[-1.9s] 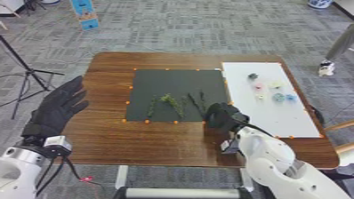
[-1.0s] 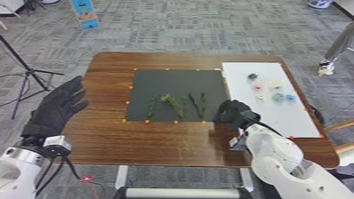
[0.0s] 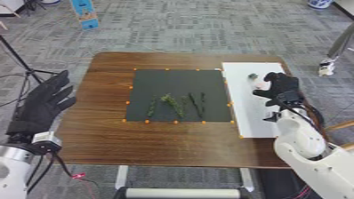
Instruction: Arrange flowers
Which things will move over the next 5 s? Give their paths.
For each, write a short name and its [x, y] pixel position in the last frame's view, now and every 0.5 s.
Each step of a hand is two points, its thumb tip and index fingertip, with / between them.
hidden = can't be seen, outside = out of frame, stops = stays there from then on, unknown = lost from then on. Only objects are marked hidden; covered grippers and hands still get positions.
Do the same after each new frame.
white flower: [260, 97] [260, 97] hidden [260, 97] [260, 97] [260, 97] hidden hidden [210, 106] [171, 80] [152, 84]
left robot hand: [75, 99]/[72, 87] [74, 97]/[71, 84] [74, 97]/[71, 84] [75, 97]/[72, 84] [75, 97]/[73, 84] [75, 97]/[73, 84] [76, 96]/[74, 83] [71, 93]/[67, 81] [64, 95]/[58, 81] [71, 102]/[65, 89] [70, 106]/[64, 93]
right robot hand: [254, 92]/[265, 80] [254, 99]/[261, 88] [253, 100]/[258, 88] [258, 100]/[263, 89] [257, 98]/[262, 87] [257, 98]/[261, 87] [260, 99]/[261, 90] [256, 107]/[258, 98] [211, 109]/[210, 100] [175, 83]/[170, 74] [156, 86]/[149, 77]

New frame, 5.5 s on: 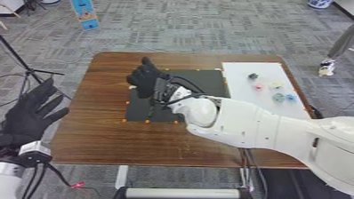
white flower: [133, 87] [128, 93] [125, 98] [130, 101] [134, 105] [137, 108] [137, 107] [139, 106] stops
left robot hand: [68, 110]/[63, 97] [68, 103]/[63, 90] [69, 97]/[64, 85] [72, 95]/[68, 82] [75, 92]/[72, 79] [77, 90]/[74, 78] [77, 91]/[74, 78] [75, 95]/[71, 82] [76, 97]/[74, 85] [78, 99]/[75, 87] [75, 101]/[72, 89]
right robot hand: [137, 88]/[129, 81] [131, 94]/[123, 86] [128, 99]/[120, 91] [132, 104]/[124, 95] [137, 108]/[128, 99] [140, 111]/[130, 101] [140, 111]/[130, 100] [134, 97]/[129, 79] [201, 70]/[204, 55] [244, 83]/[251, 70] [259, 94]/[268, 81]

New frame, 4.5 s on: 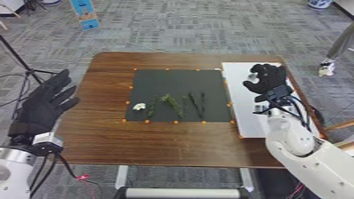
pale teal flower: hidden hidden [278, 98] [280, 97] [281, 97] [283, 96] [283, 96] hidden hidden [189, 77] [172, 76]
left robot hand: [78, 99]/[75, 87] [75, 101]/[72, 89] [72, 103]/[70, 91] [72, 104]/[69, 92] [71, 105]/[68, 93] [71, 105]/[68, 93] [71, 104]/[68, 92] [71, 106]/[68, 94] [70, 110]/[66, 97] stops
right robot hand: [244, 83]/[251, 70] [259, 94]/[268, 81] [271, 103]/[282, 89] [274, 102]/[283, 89] [276, 102]/[283, 89] [278, 101]/[284, 88] [279, 102]/[283, 89] [267, 98]/[267, 87] [232, 90]/[229, 79] [198, 82]/[192, 71] [173, 79]/[166, 69]

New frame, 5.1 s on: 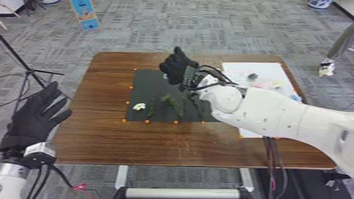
pale teal flower: [168, 76] [154, 80] [153, 83] hidden [152, 96] [152, 93] [152, 89] stops
left robot hand: [71, 112]/[66, 99] [72, 107]/[67, 93] [73, 104]/[69, 91] [75, 100]/[71, 87] [77, 97]/[73, 84] [77, 97]/[74, 83] [77, 97]/[74, 83] [77, 97]/[74, 83] [77, 97]/[74, 83] [77, 97]/[74, 83] [76, 101]/[72, 87]
right robot hand: [169, 79]/[161, 69] [155, 82]/[147, 72] [154, 86]/[145, 75] [154, 90]/[145, 80] [154, 97]/[144, 86] [153, 97]/[143, 86] [153, 92]/[144, 81] [151, 94]/[142, 81] [149, 96]/[141, 81] [148, 93]/[140, 76] [150, 74]/[148, 54]

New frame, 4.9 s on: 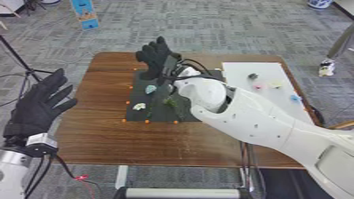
blue flower: [295, 98] [295, 98] hidden hidden [295, 98] [295, 98] [295, 98] hidden hidden hidden [174, 74]
left robot hand: [76, 100]/[72, 86] [76, 105]/[71, 91] [77, 110]/[72, 96] [78, 110]/[72, 97] [77, 111]/[71, 96] [74, 109]/[68, 95] [73, 108]/[67, 94] [72, 109]/[66, 95] [71, 110]/[65, 96] stops
right robot hand: [141, 76]/[138, 57] [190, 67]/[188, 42] [240, 82]/[249, 65] [274, 96]/[284, 80] [286, 102]/[294, 88] [289, 102]/[295, 89] [290, 101]/[295, 89] [275, 98]/[277, 87] [239, 89]/[237, 78] [202, 80]/[198, 69] [177, 78]/[170, 67]

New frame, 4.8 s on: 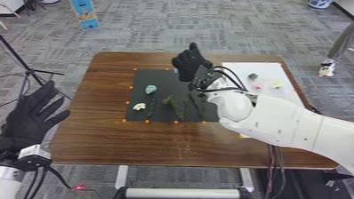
blue flower: [177, 71] [169, 78] [162, 86] [162, 91] [165, 96] stops
left robot hand: [70, 112]/[64, 98] [70, 109]/[64, 95] [70, 106]/[64, 92] [71, 103]/[65, 89] [72, 100]/[67, 86] [72, 99]/[67, 85] [72, 100]/[66, 86] stops
right robot hand: [180, 75]/[174, 64] [173, 82]/[165, 71] [165, 89]/[156, 79] [165, 95]/[156, 84] [167, 100]/[158, 90] [167, 102]/[158, 90] [166, 94]/[156, 81] [195, 74]/[191, 62] [219, 70]/[219, 58] [235, 78]/[235, 66] [250, 86]/[252, 74]

